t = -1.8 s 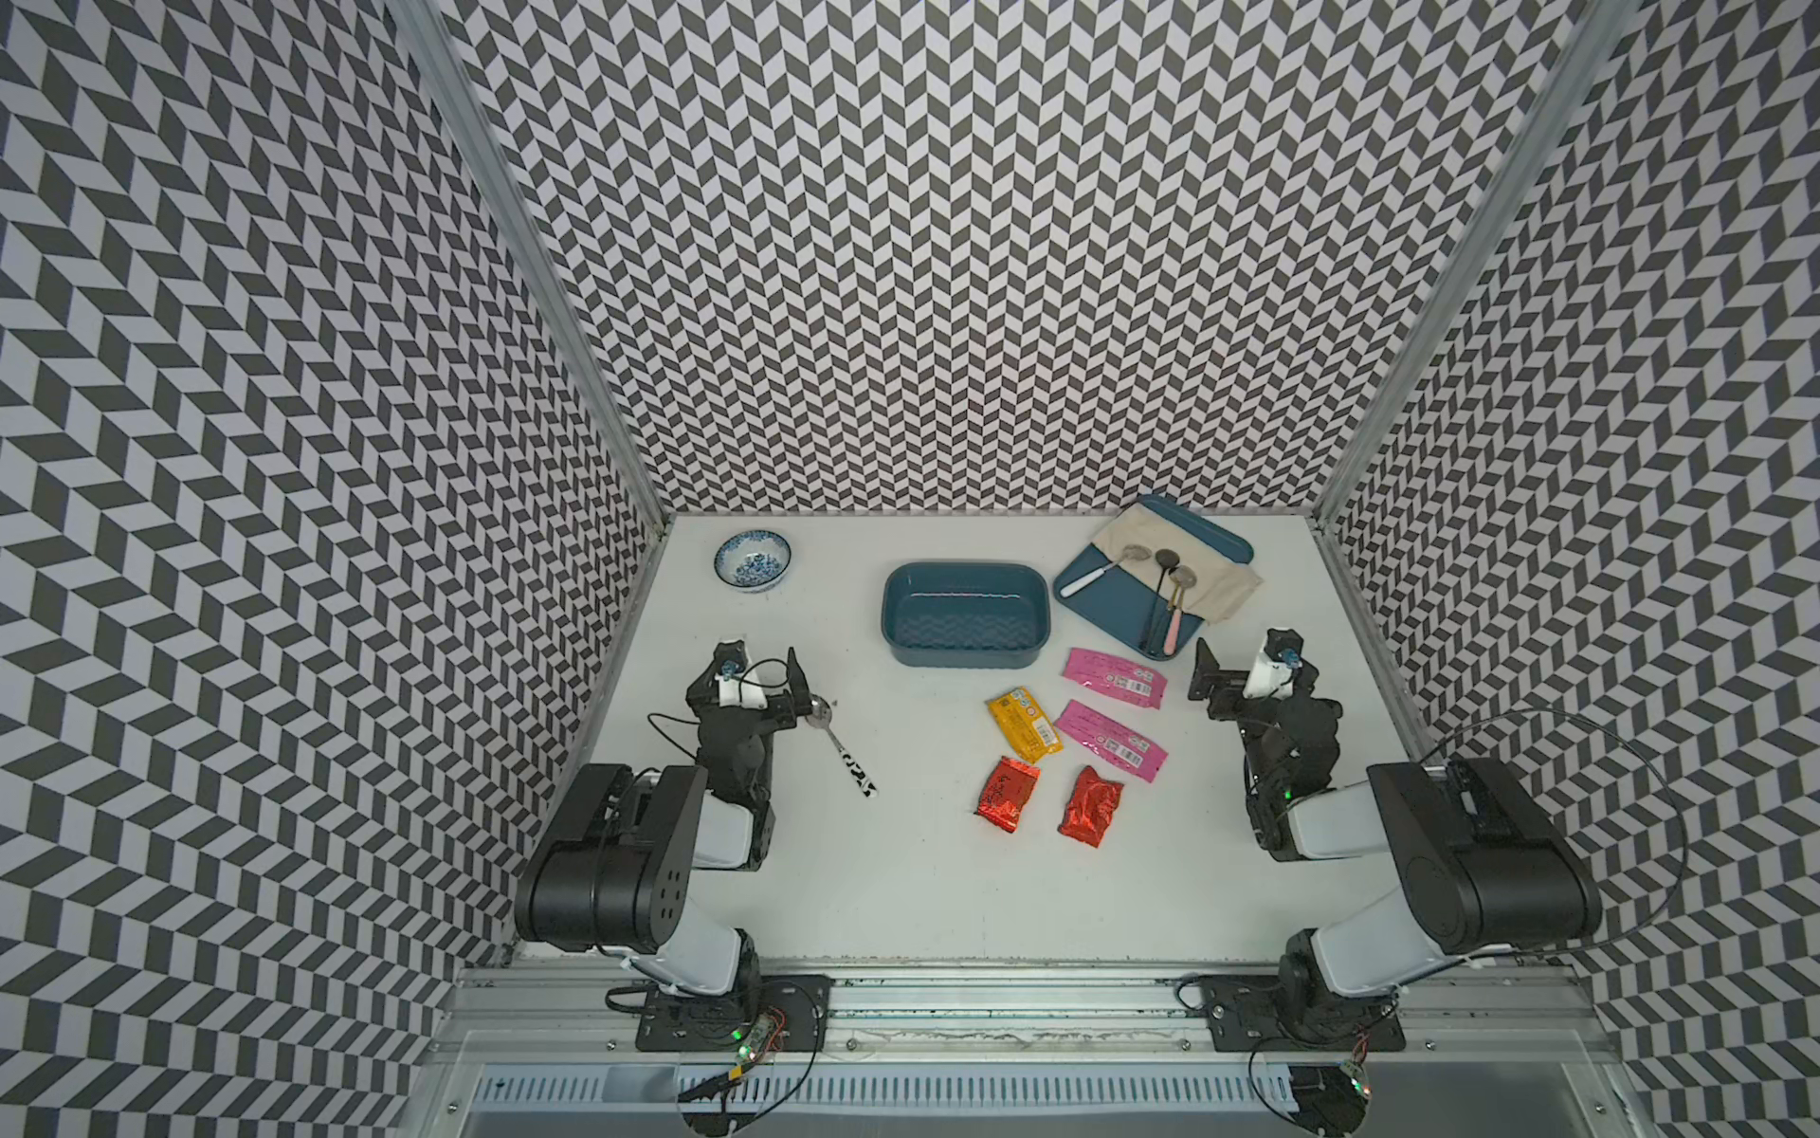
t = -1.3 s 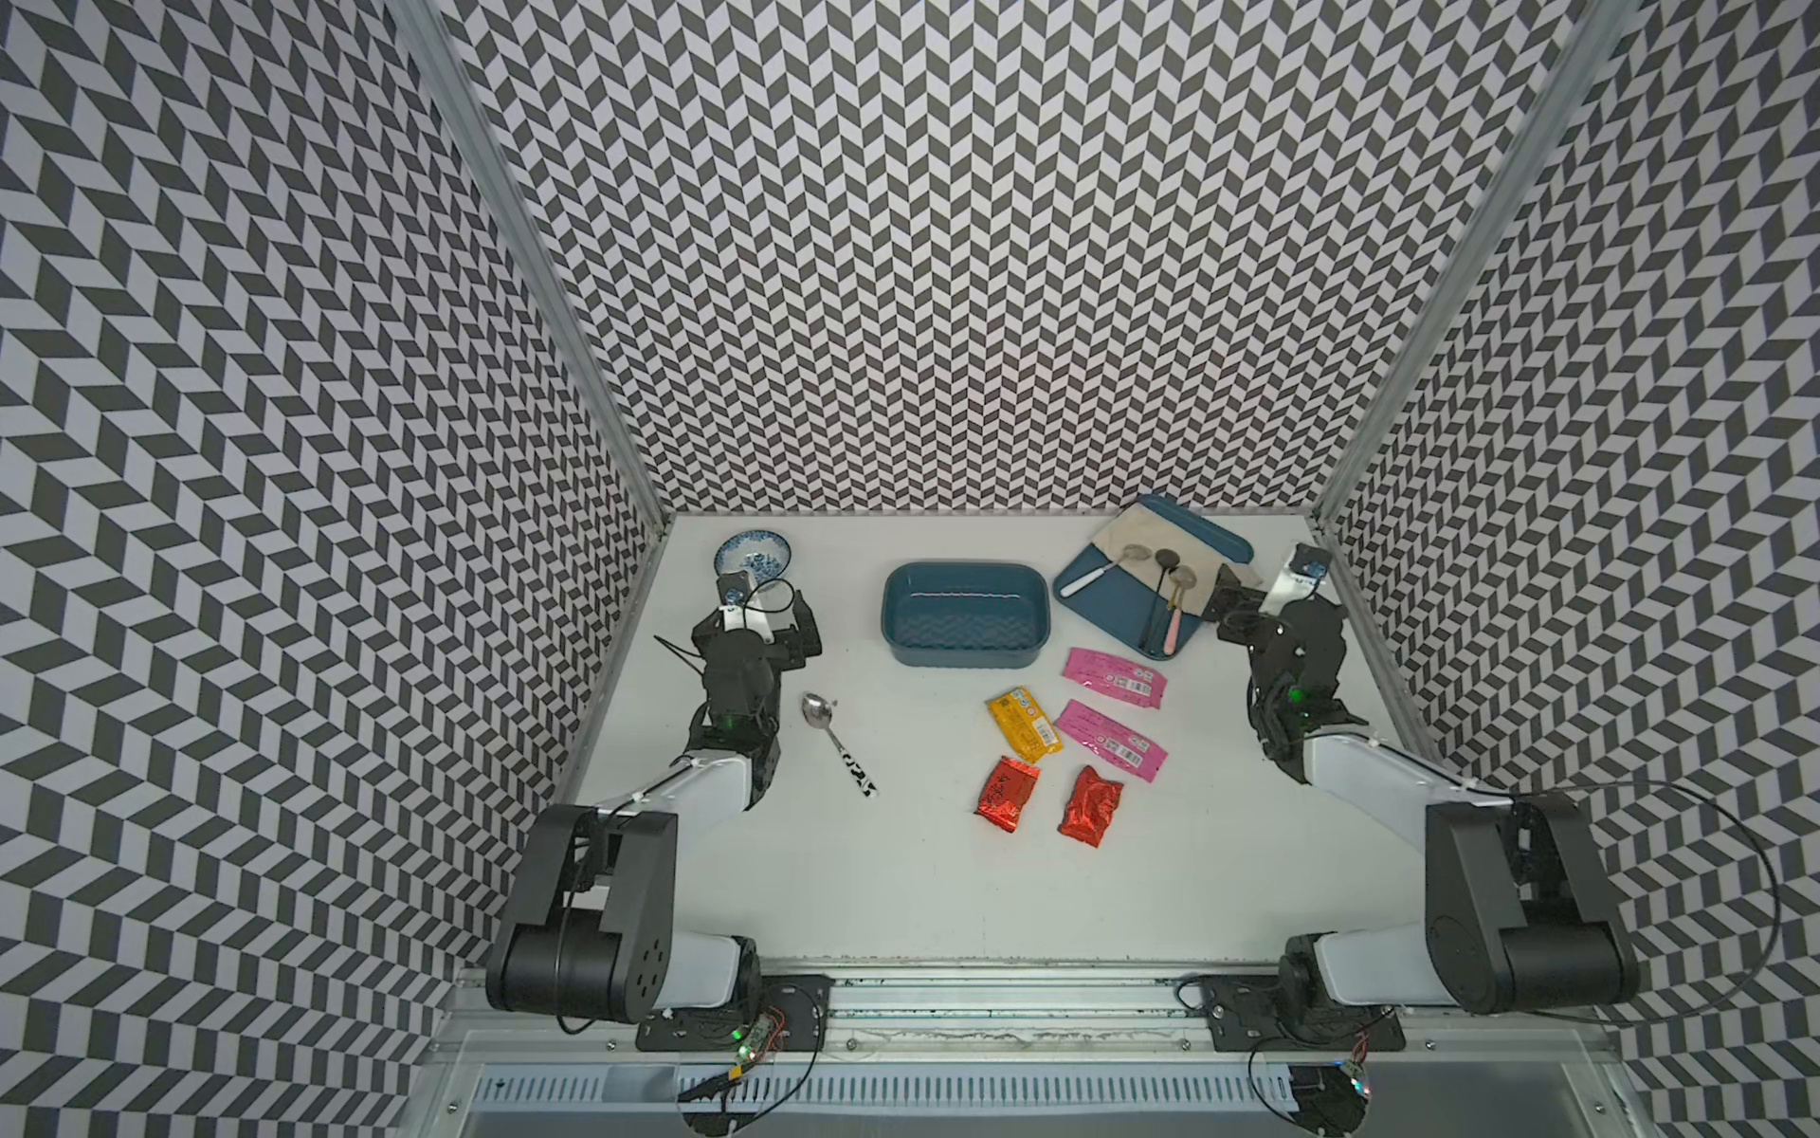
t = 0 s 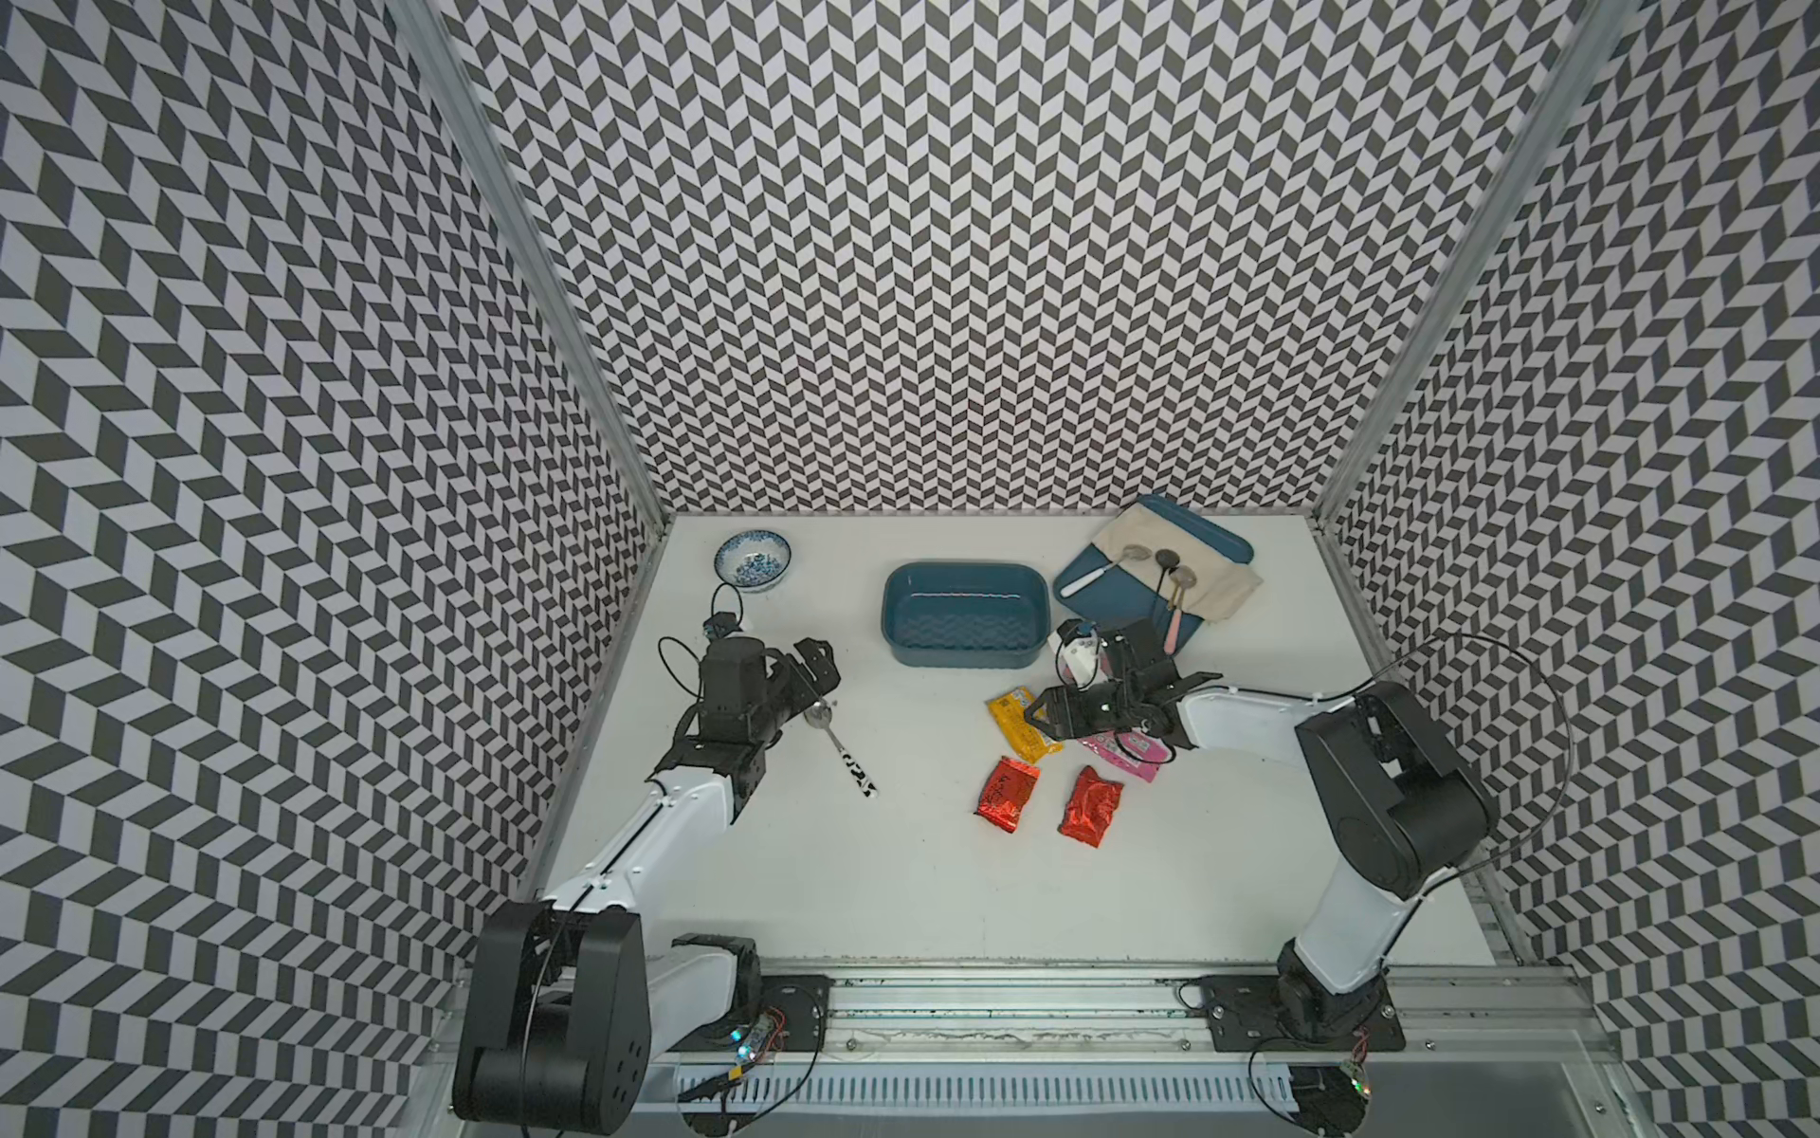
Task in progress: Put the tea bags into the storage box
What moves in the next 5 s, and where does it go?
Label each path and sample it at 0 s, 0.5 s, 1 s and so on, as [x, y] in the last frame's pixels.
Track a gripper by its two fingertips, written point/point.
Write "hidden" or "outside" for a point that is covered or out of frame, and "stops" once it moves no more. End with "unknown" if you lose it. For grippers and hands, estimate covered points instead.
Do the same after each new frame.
yellow tea bag: [1024, 723] [1012, 728] [1012, 728] [994, 637] [977, 601] [972, 608] stops
left gripper: [802, 643]/[830, 652] [802, 646]/[830, 654] [802, 649]/[830, 660] [802, 651]/[830, 660] [802, 656]/[830, 667] [805, 664]/[831, 676] [805, 669]/[833, 683] [825, 677]/[853, 691] stops
right gripper: [1027, 714]/[1044, 694] [1021, 714]/[1029, 706] [1021, 711]/[1024, 706] [1005, 626]/[1007, 618] [988, 591]/[991, 584] [985, 599]/[990, 588] [992, 609]/[1007, 586] [1029, 714]/[1049, 691] [1024, 782]/[1041, 760] [1008, 779]/[1023, 760] [997, 780]/[1010, 764]

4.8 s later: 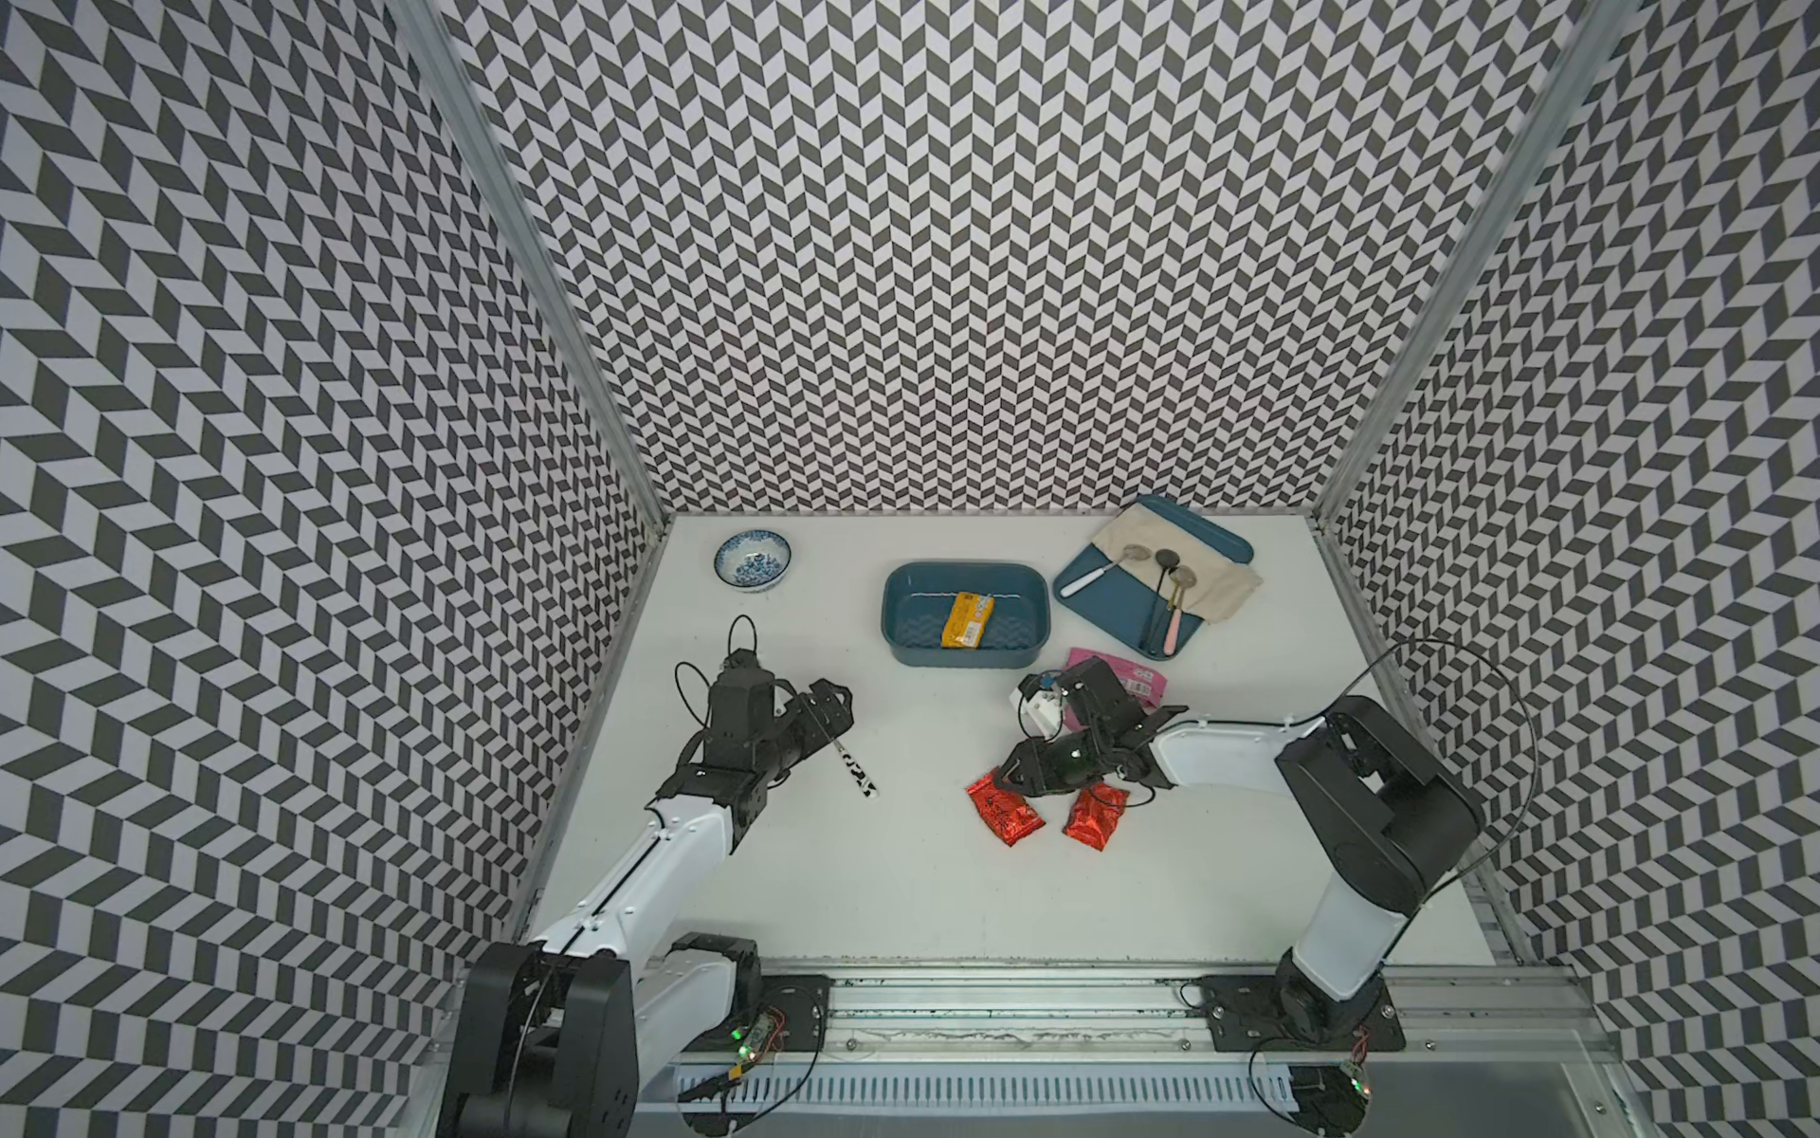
red tea bag: [1004, 808] [1001, 813] [999, 817] [996, 762] [993, 665] [977, 633] [961, 621] stops
left gripper: [822, 683]/[853, 697] [819, 688]/[851, 702] [817, 692]/[848, 707] [816, 694]/[847, 709] [816, 694]/[847, 711] [818, 696]/[850, 713] [824, 691]/[857, 709] [846, 675]/[876, 696] [864, 700]/[899, 725] stops
right gripper: [998, 777]/[1012, 760] [996, 784]/[1006, 770] [993, 791]/[1000, 781] [992, 735]/[997, 726] [992, 637]/[996, 628] [978, 606]/[987, 592] [974, 595]/[988, 575] [1027, 627]/[1042, 604] [1077, 752]/[1097, 727] [1089, 785]/[1105, 761] [1099, 813]/[1112, 792]

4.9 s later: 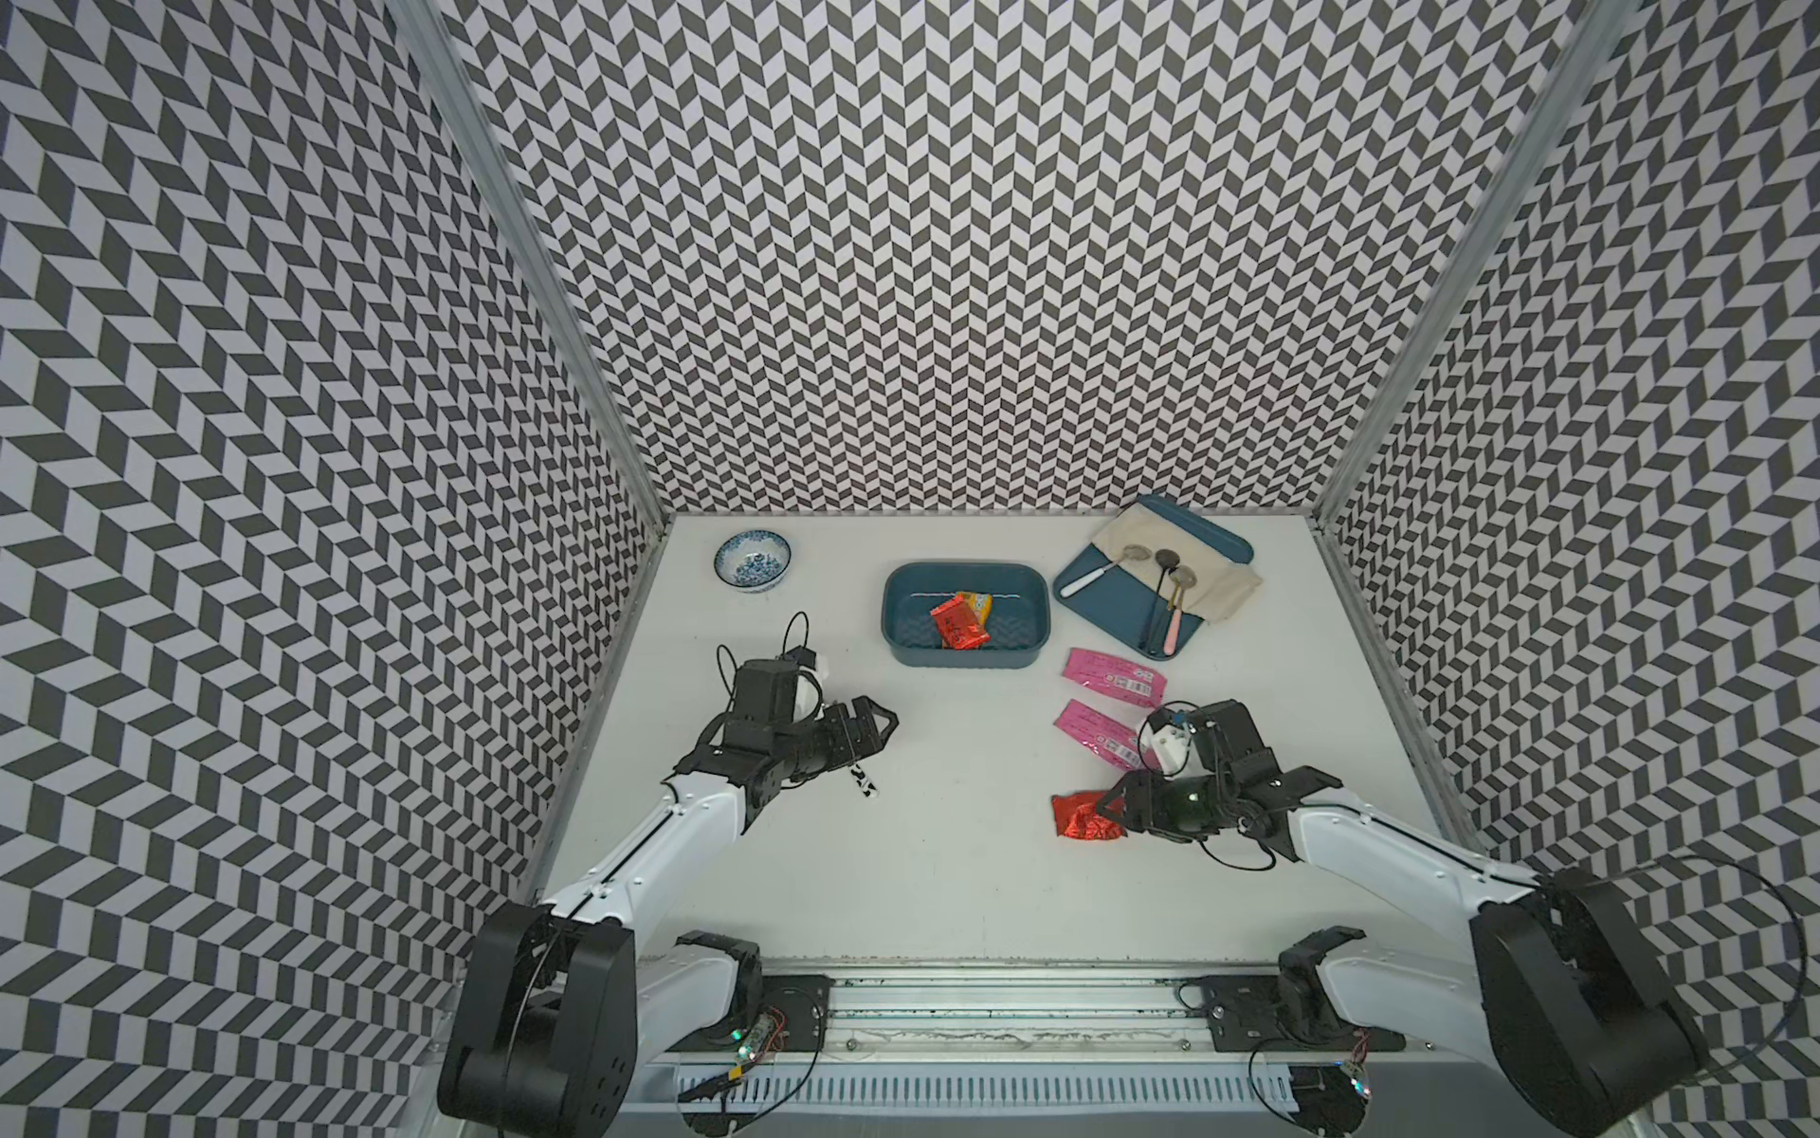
red tea bag: [1089, 814] [1089, 814] [1079, 814] [1065, 770] [1014, 650] [994, 616] stops
right gripper: [1098, 811]/[1112, 788] [1103, 821]/[1112, 807] [1093, 825]/[1096, 816] [1076, 781]/[1079, 772] [1026, 662]/[1028, 653] [1004, 610]/[1014, 595] [1042, 653]/[1058, 632] [1086, 703]/[1103, 681] [1098, 721]/[1114, 699] [1102, 747]/[1112, 732] [1105, 754]/[1110, 746]

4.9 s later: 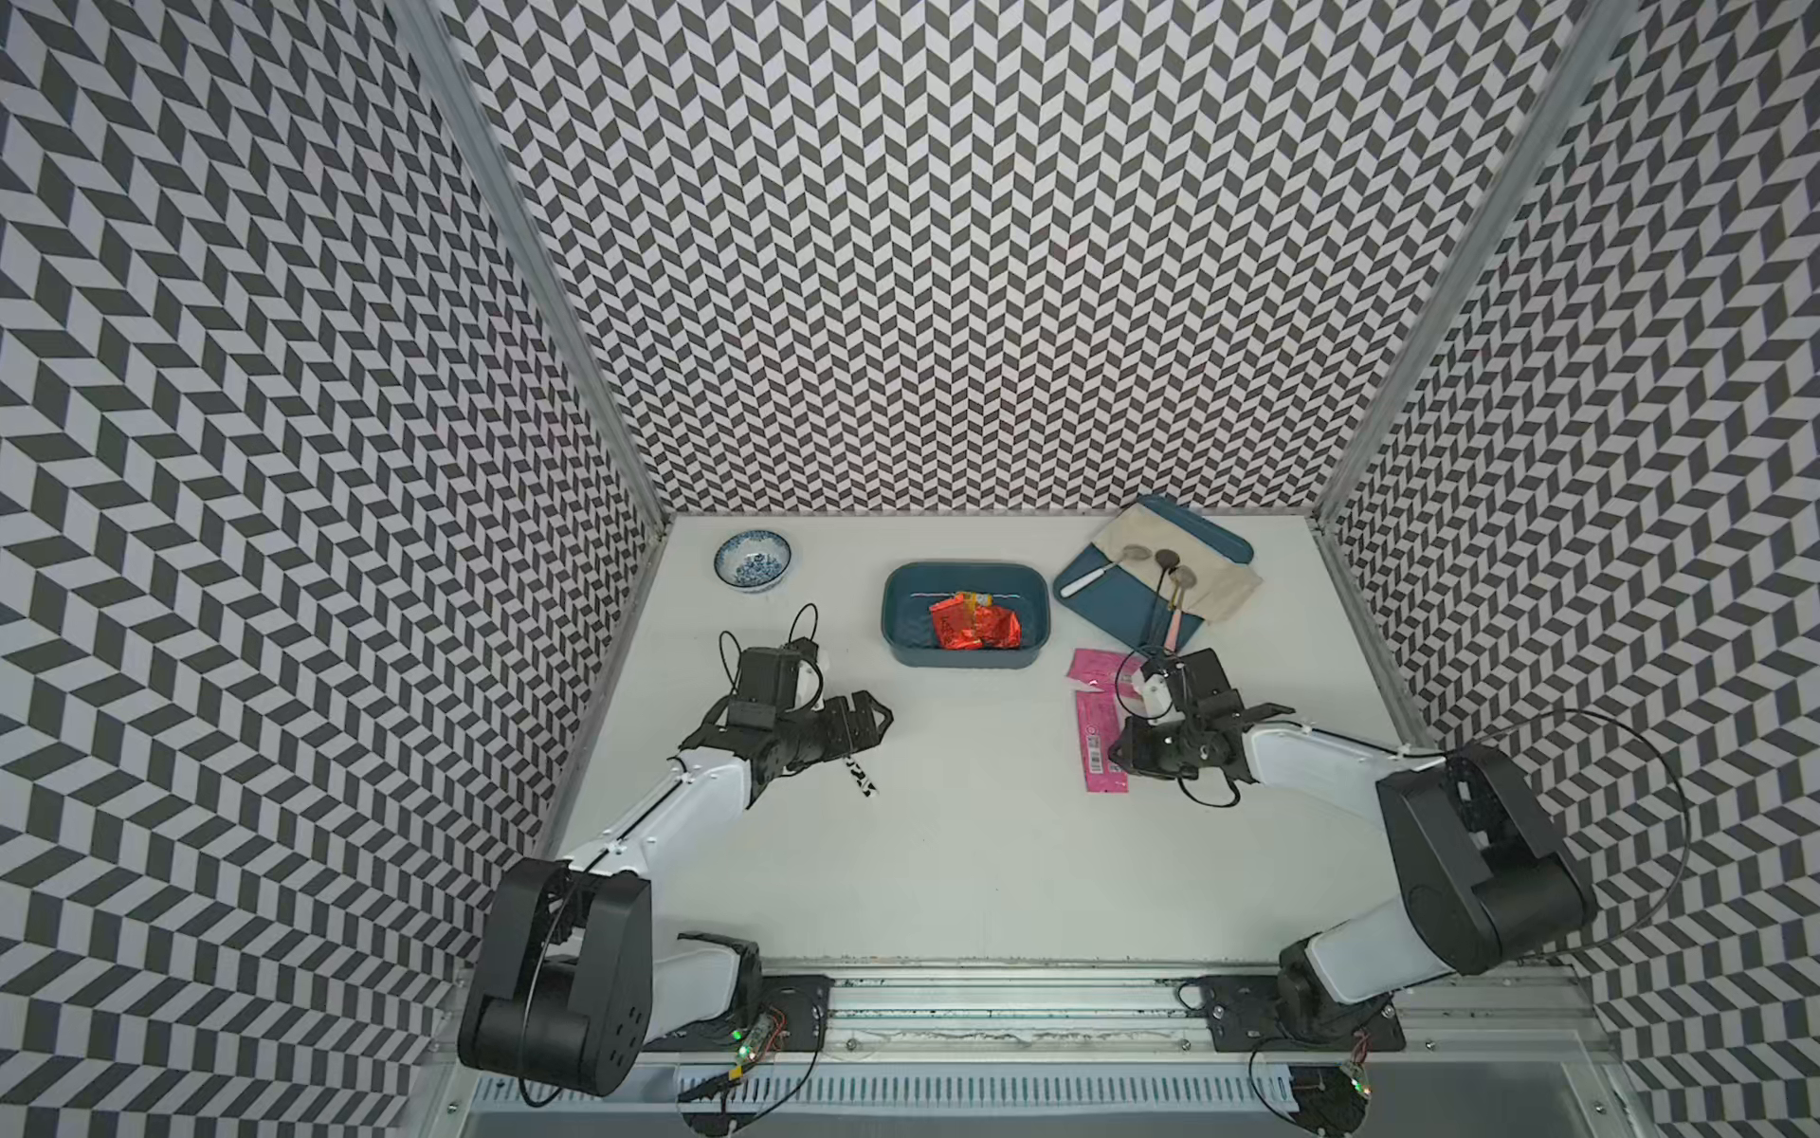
pink tea bag: [1101, 743] [1089, 743] [1048, 669] [983, 597] [940, 585] [925, 594] stops
right gripper: [1106, 754]/[1112, 745] [1097, 754]/[1100, 748] [1056, 680]/[1061, 675] [991, 611]/[995, 606] [948, 599]/[951, 594] [926, 606]/[935, 595] [967, 599]/[982, 579] [1045, 620]/[1065, 597] [1129, 658]/[1152, 635] [1150, 685]/[1168, 665] [1147, 686]/[1159, 674]

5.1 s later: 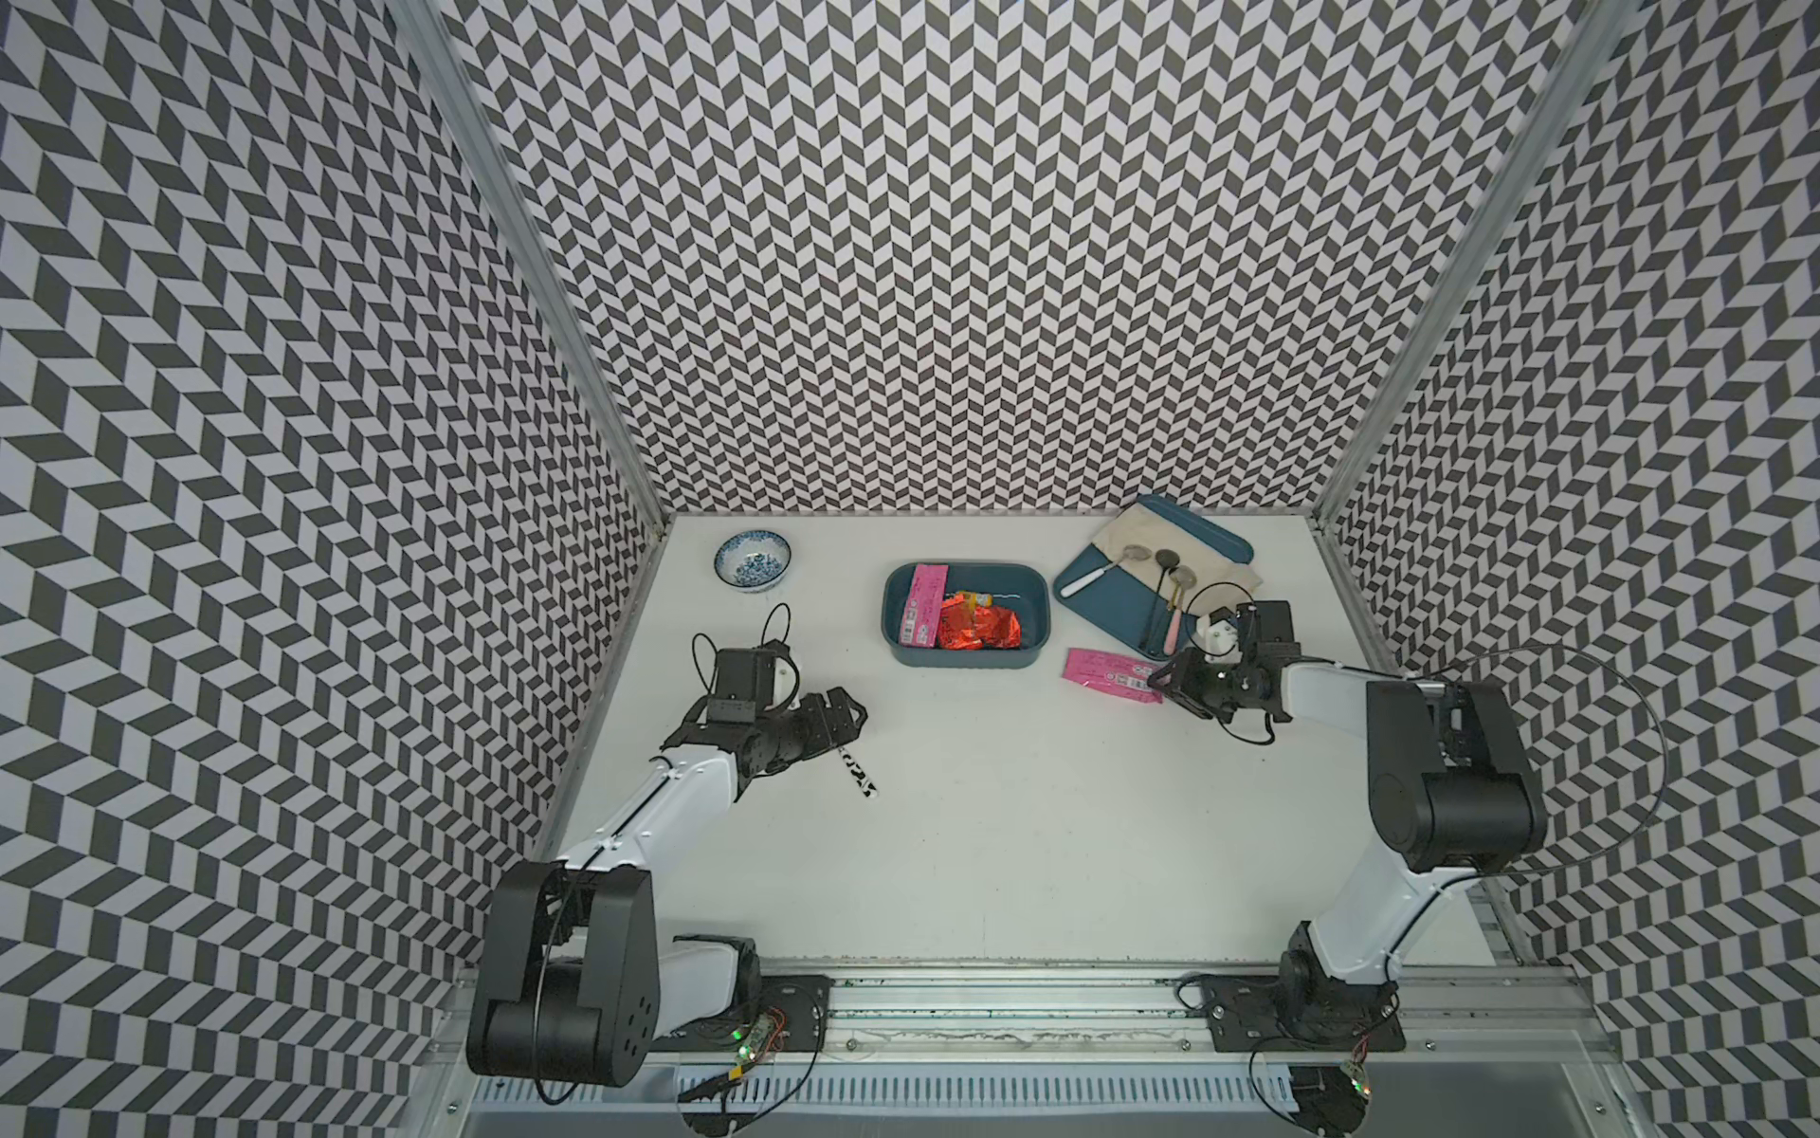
pink tea bag: [1115, 674] [1106, 669] [1106, 669] [1108, 667] [1107, 666] [1100, 661] [1070, 630] [1005, 579] [1013, 585] [1027, 617] [1029, 623]
teal storage box: [964, 612] [964, 612] [964, 612] [964, 612] [964, 612] [964, 612] [964, 612] [964, 612] [966, 613] [990, 628] [995, 632]
left gripper: [836, 688]/[867, 711] [836, 686]/[864, 709] [836, 688]/[864, 711] [836, 688]/[864, 710] [836, 688]/[864, 710] [836, 688]/[864, 711] [836, 688]/[864, 711] [836, 688]/[864, 711] [833, 687]/[864, 709] [826, 662]/[853, 683] [774, 622]/[804, 635]
right gripper: [1146, 686]/[1157, 674] [1149, 693]/[1156, 684] [1132, 659]/[1145, 646] [1124, 651]/[1140, 636] [1120, 672]/[1130, 661] [1111, 675]/[1117, 670] [1082, 644]/[1087, 638] [1019, 593]/[1024, 584] [1024, 598]/[1027, 588] [1026, 600]/[1039, 582] [1100, 597]/[1121, 575]

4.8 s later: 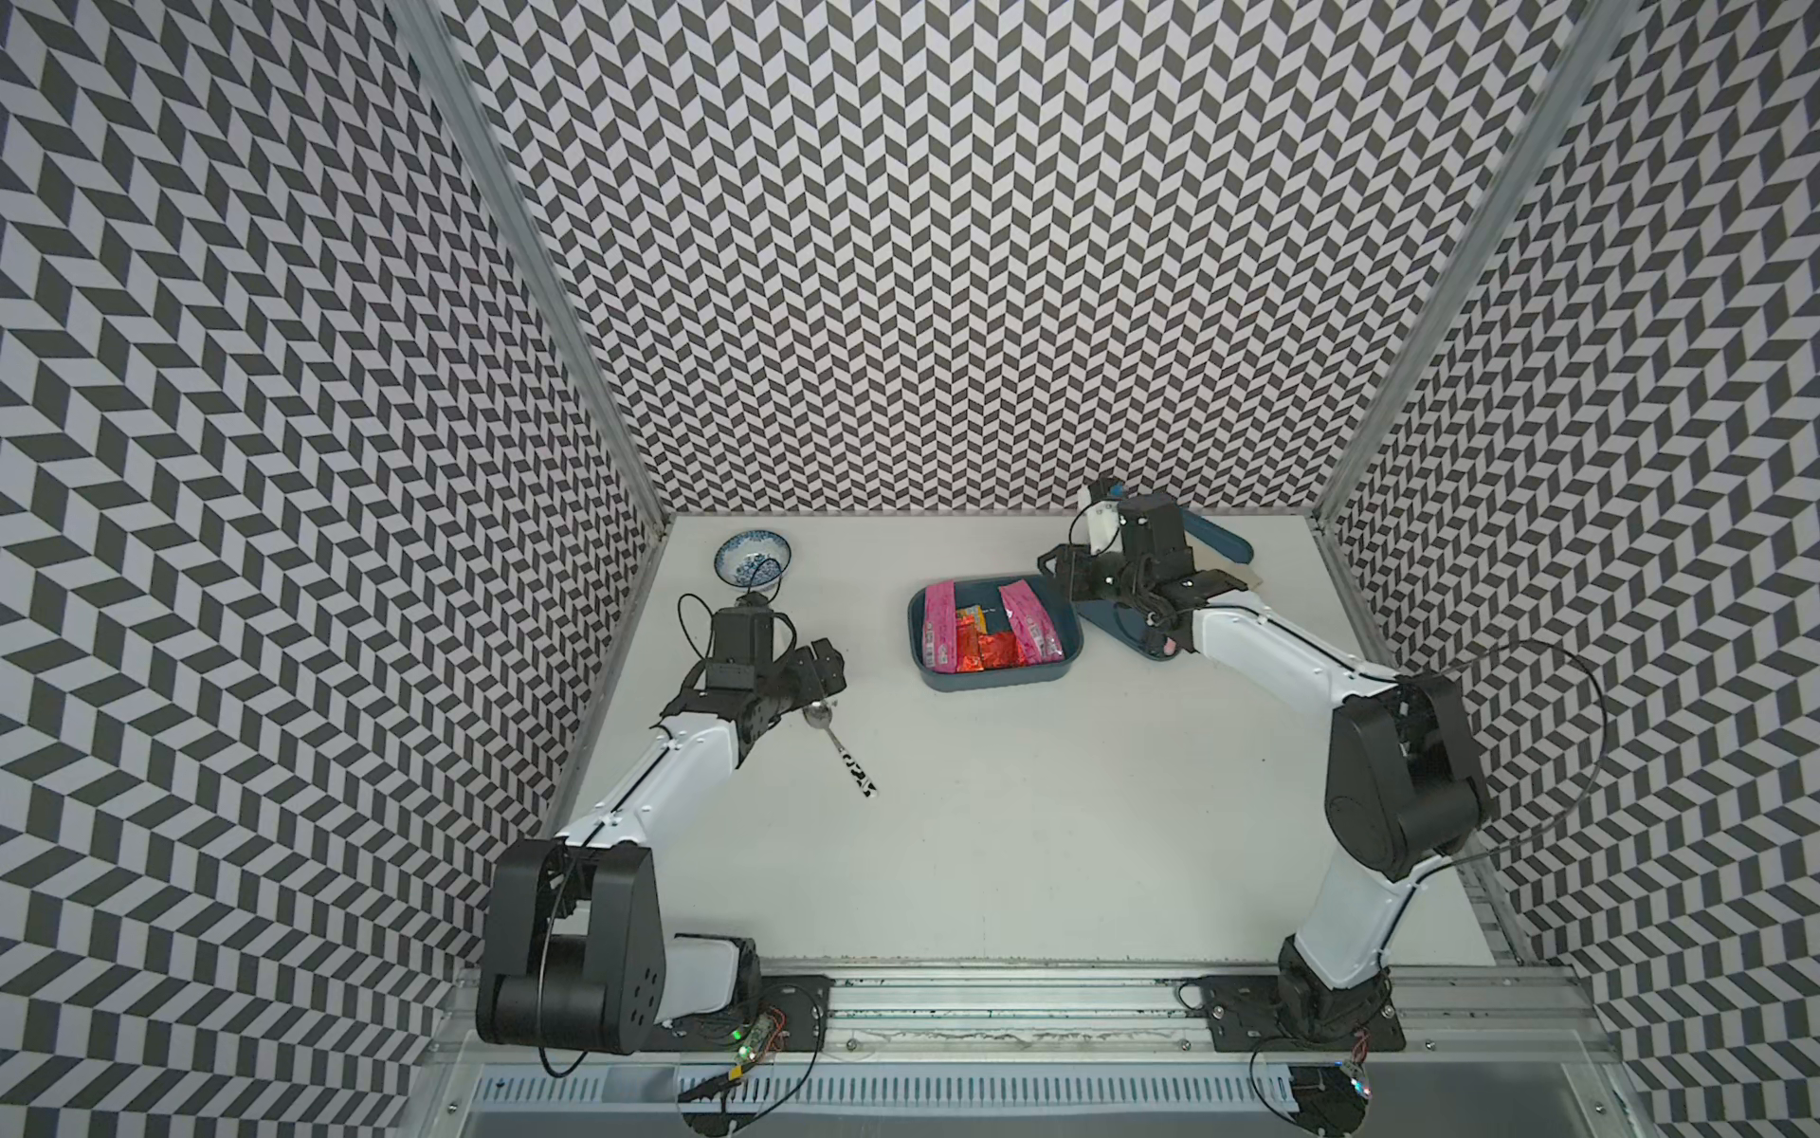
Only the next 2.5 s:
left gripper: [819, 640]/[845, 660] [722, 600]/[756, 606] [713, 643]/[778, 639] stops
right gripper: [1035, 566]/[1055, 546] [1174, 632]/[1197, 609] [1190, 641]/[1250, 630] [1197, 644]/[1276, 639] stops

